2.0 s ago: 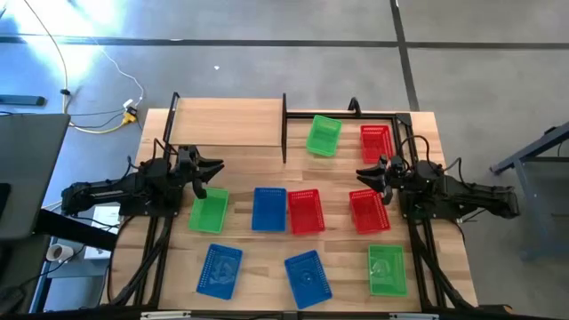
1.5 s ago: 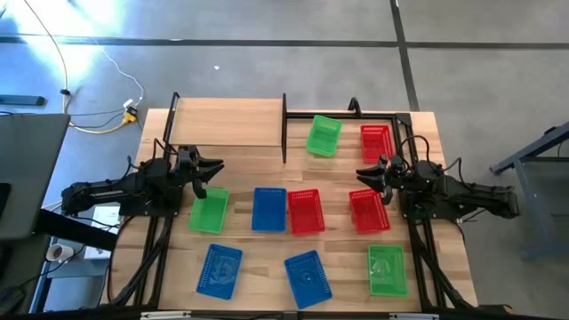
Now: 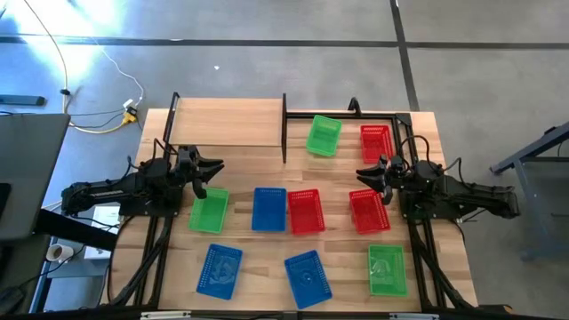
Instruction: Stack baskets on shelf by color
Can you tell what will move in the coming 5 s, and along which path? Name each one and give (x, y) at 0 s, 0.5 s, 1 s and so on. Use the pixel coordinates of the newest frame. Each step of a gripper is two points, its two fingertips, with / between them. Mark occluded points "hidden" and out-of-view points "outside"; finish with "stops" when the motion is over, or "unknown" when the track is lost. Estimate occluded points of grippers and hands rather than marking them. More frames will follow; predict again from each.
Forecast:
robot's left gripper: (224, 162)/(224, 166) (224, 162)/(224, 165) (222, 158)/(224, 163) (210, 146)/(210, 150) (206, 153)/(210, 156) (197, 178)/(203, 179) (198, 182)/(205, 185) (200, 185)/(206, 189) (207, 185)/(211, 192) (211, 185)/(213, 192) (214, 187)/(215, 193)

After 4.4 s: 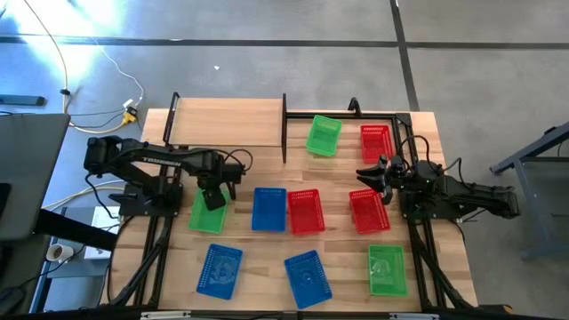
green plastic basket: (209, 210) (210, 210) (213, 210) (214, 194) (215, 178) (220, 151) (230, 115) (233, 107) (227, 108) (218, 110) (211, 112)
robot's left gripper: (209, 184)/(211, 191) (214, 187)/(215, 194) (214, 190)/(214, 191) (216, 187)/(216, 187) (213, 165)/(213, 165) (207, 128)/(207, 128) (209, 103)/(209, 103) (212, 110)/(212, 110) (206, 115)/(207, 115) (199, 120)/(199, 120) (196, 129)/(196, 128)

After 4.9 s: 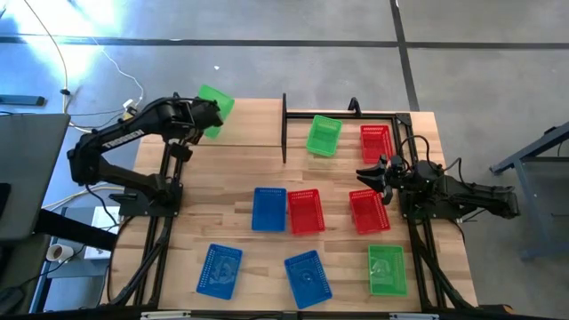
green plastic basket: (212, 111) (206, 114) (203, 116) stops
robot's left gripper: (198, 130)/(198, 129) (192, 134)/(192, 133) (191, 136)/(191, 135) (188, 136)/(190, 131) (184, 130)/(186, 125) (200, 115)/(204, 115) (223, 125)/(226, 127) stops
robot's right gripper: (356, 177)/(356, 173) (356, 177)/(356, 173) (356, 177)/(356, 173) (356, 177)/(356, 173) (356, 177)/(356, 173) (356, 177)/(356, 173) (358, 172)/(357, 170) (380, 143)/(377, 142) (372, 137)/(370, 136) (338, 165)/(340, 166) (323, 189)/(327, 189)

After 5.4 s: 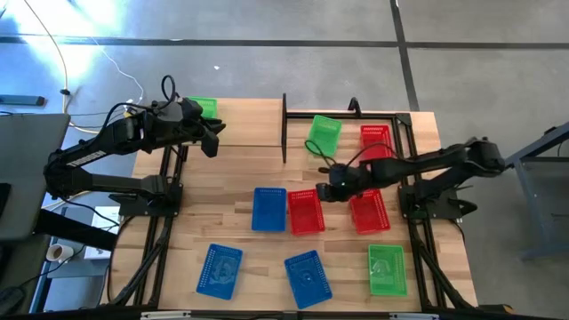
red plastic basket: (306, 212) (307, 212) (310, 212) (306, 197) (302, 175) (295, 143) (281, 114) (271, 108) (267, 115) stops
robot's left gripper: (222, 121)/(226, 125) (222, 121)/(226, 125) (222, 121)/(226, 125) (222, 121)/(226, 125) (222, 121)/(226, 125) (219, 112)/(223, 114) (228, 112)/(232, 115) (223, 114)/(228, 117) stops
robot's right gripper: (321, 200)/(325, 200) (317, 206)/(322, 206) (320, 210)/(320, 209) (317, 203)/(317, 203) (309, 171)/(309, 171) (308, 134)/(308, 134) (293, 107)/(293, 107) (281, 113)/(281, 113) (277, 119)/(277, 119) stops

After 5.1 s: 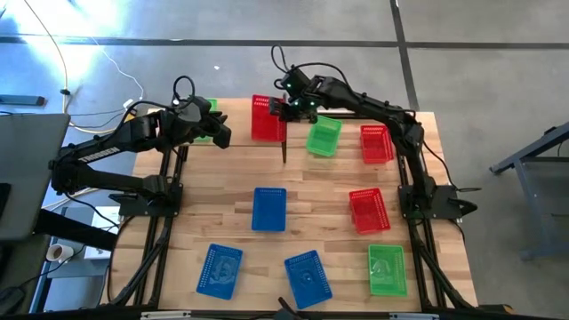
robot's right gripper: (279, 121)/(279, 121) (278, 120)/(278, 120) (278, 118)/(278, 118) (278, 116)/(280, 117) (277, 116)/(281, 117) (282, 112)/(286, 113) (287, 109)/(290, 110) (295, 97)/(298, 96) (299, 96)/(303, 95) (307, 100)/(310, 98) (307, 100)/(310, 98)

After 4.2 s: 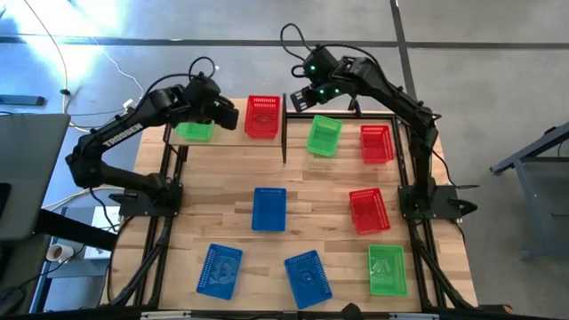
robot's left gripper: (221, 112)/(226, 114) (222, 117)/(226, 118) (213, 116)/(218, 118) (207, 112)/(212, 113) (214, 117)/(218, 118) (231, 146)/(236, 147) (241, 171)/(246, 171) (247, 190)/(252, 191) (252, 203)/(257, 204) (252, 207)/(257, 208) (252, 209)/(257, 209)
robot's right gripper: (305, 100)/(308, 98) (307, 100)/(310, 98) (307, 100)/(310, 98) (306, 101)/(310, 99) (308, 99)/(312, 97) (314, 93)/(317, 91) (328, 93)/(331, 90) (341, 89)/(344, 86) (344, 90)/(347, 87) stops

